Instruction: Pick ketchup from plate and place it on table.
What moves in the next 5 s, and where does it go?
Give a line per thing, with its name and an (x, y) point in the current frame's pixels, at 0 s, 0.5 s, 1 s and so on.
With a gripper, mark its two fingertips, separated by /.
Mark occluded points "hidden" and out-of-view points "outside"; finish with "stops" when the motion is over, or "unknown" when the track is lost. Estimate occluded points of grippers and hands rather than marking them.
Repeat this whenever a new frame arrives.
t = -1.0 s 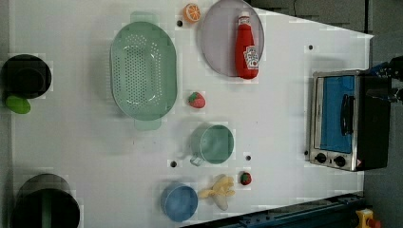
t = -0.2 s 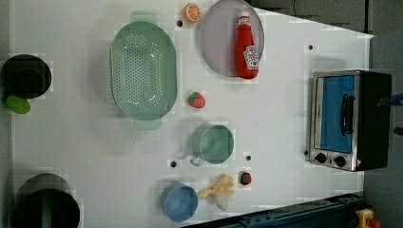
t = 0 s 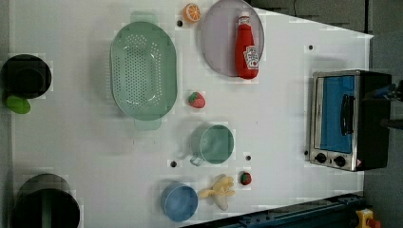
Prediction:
red ketchup bottle: (246, 48) (246, 48) (246, 48) (246, 48) (246, 48) (247, 47) (248, 45) (248, 45) (284, 43) (334, 50) (335, 76)
black robot gripper: (364, 98)/(380, 123) (323, 89)/(342, 107) (289, 79)/(310, 93) (270, 68)/(291, 77) (252, 59)/(272, 64) (236, 61)/(255, 65) (230, 61)/(249, 64) (231, 60)/(246, 64) (265, 60)/(283, 64) (311, 67)/(333, 71) (312, 92)/(333, 94)

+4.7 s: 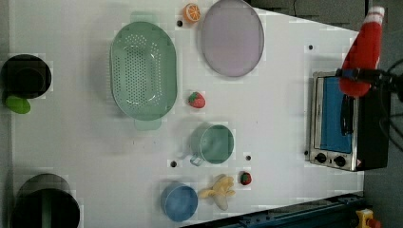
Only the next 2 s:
red ketchup bottle: (362, 55) (314, 93) (280, 115) (271, 114) (268, 114)
black robot gripper: (336, 73)/(359, 77) (293, 106)/(312, 108) (263, 125)/(280, 126) (265, 118)/(283, 126) (275, 113)/(293, 127)

